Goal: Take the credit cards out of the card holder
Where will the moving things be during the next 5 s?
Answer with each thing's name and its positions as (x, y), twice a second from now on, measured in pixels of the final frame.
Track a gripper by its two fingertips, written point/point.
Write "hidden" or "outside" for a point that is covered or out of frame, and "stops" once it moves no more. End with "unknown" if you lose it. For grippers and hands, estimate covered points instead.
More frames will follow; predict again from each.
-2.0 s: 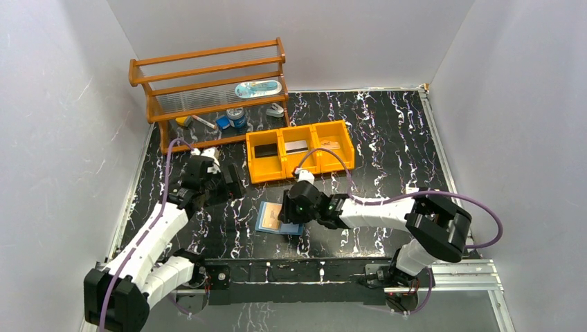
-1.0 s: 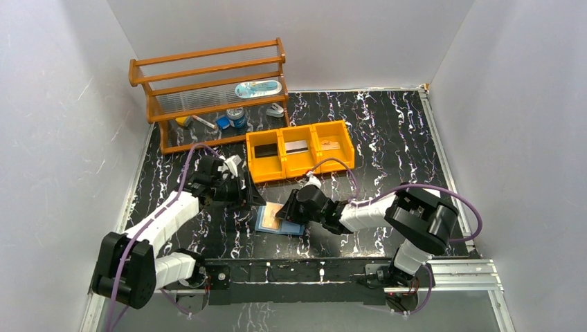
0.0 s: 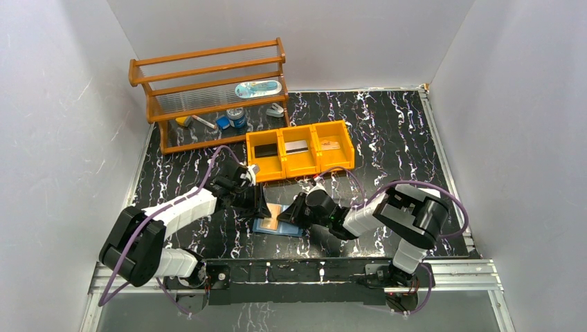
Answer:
left gripper: (271, 216)/(263, 198) (269, 216)/(263, 200) (268, 217)/(262, 204) (267, 218)/(262, 207) (268, 219)/(263, 209) (266, 219)/(262, 209) (266, 219)/(263, 209) (277, 210)/(272, 199) (275, 219)/(271, 210) stops

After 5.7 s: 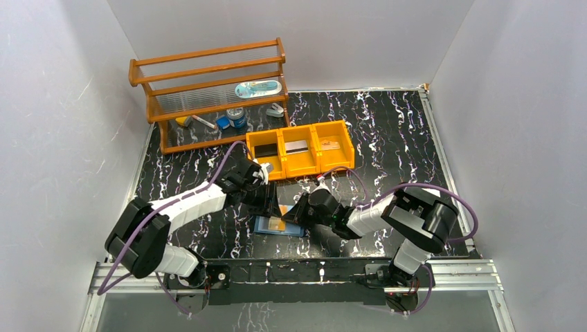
orange credit card: (278, 217) (279, 217) (280, 217) (280, 217) (286, 216) (299, 204) (310, 183) (335, 162) hidden hidden hidden
left gripper: (281, 216)/(277, 207) (279, 218)/(276, 209) (278, 219)/(274, 211) (278, 219)/(274, 211) (275, 219)/(272, 210) (268, 213)/(264, 197) (257, 200)/(254, 173) (251, 199)/(251, 167) stops
right gripper: (282, 218)/(286, 214) (281, 218)/(285, 214) (281, 218)/(284, 215) (282, 218)/(286, 215) (287, 216)/(291, 212) (299, 205)/(302, 201) (311, 185)/(313, 182) (334, 167)/(336, 163) (337, 159)/(338, 154) (331, 153)/(332, 149) (325, 148)/(326, 144)

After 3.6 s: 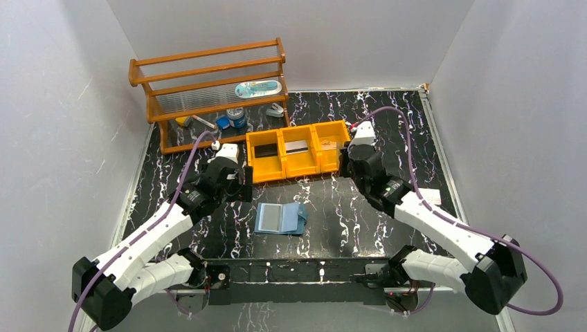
orange credit card: (342, 158) hidden hidden hidden hidden hidden hidden hidden (327, 144) stops
left gripper: (250, 201)/(251, 169) (250, 201)/(251, 169) (250, 201)/(251, 169) (250, 201)/(251, 169) (250, 201)/(251, 169) (250, 201)/(252, 169) (249, 201)/(250, 169) (246, 199)/(245, 169) (244, 197)/(241, 169) (239, 195)/(236, 168) (238, 194)/(233, 166)
right gripper: (341, 163)/(342, 159) (335, 158)/(336, 153) (329, 152)/(331, 148) (323, 146)/(325, 143) (323, 148)/(326, 143) (321, 148)/(328, 143) (310, 160)/(318, 151) (294, 180)/(301, 163) (278, 200)/(284, 176) (276, 205)/(283, 179) (257, 210)/(261, 186)

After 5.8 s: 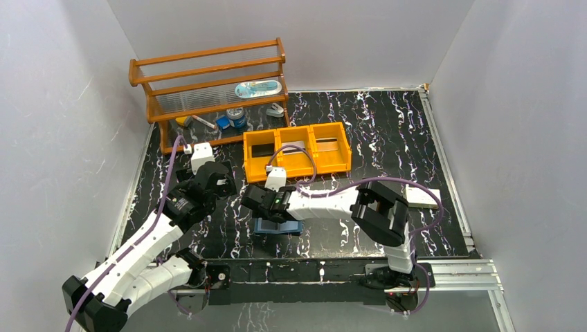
left gripper: (235, 194)/(230, 165) (235, 194)/(230, 165) (237, 194)/(232, 165) (238, 194)/(233, 165) (234, 192)/(228, 164) (232, 191)/(226, 163) (233, 191)/(226, 163) (233, 192)/(226, 163) (242, 202)/(234, 174) (256, 220)/(246, 192) (265, 224)/(252, 198)
right gripper: (251, 216)/(245, 196) (254, 216)/(247, 197) (261, 216)/(253, 199) (264, 216)/(256, 197) (255, 216)/(247, 198) (255, 218)/(247, 199) (257, 218)/(250, 199) (260, 218)/(254, 200) (260, 217)/(261, 197) (260, 213)/(271, 191) (260, 212)/(273, 189)

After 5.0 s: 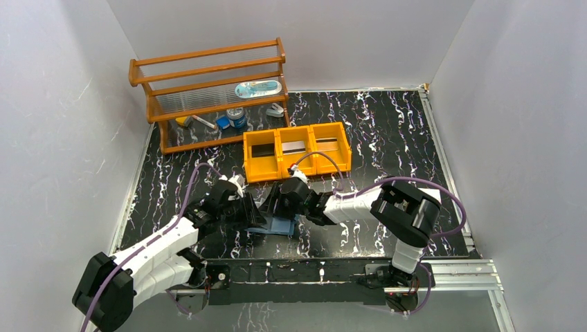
left gripper: (265, 224)/(252, 198) (262, 221)/(252, 202) (263, 221)/(255, 204) (267, 219)/(264, 205) (278, 222)/(282, 205) (287, 223)/(291, 194) (282, 219)/(283, 190) (276, 215)/(276, 187) (279, 214)/(276, 189) (282, 215)/(280, 196) (278, 219)/(284, 209)
right gripper: (260, 212)/(273, 189) (260, 211)/(273, 188) (260, 207)/(276, 181) (278, 209)/(293, 185) (292, 210)/(304, 190) (295, 211)/(308, 191) (291, 211)/(302, 193) (286, 212)/(297, 195) (284, 211)/(295, 194) (285, 209)/(298, 192) (287, 207)/(301, 192)

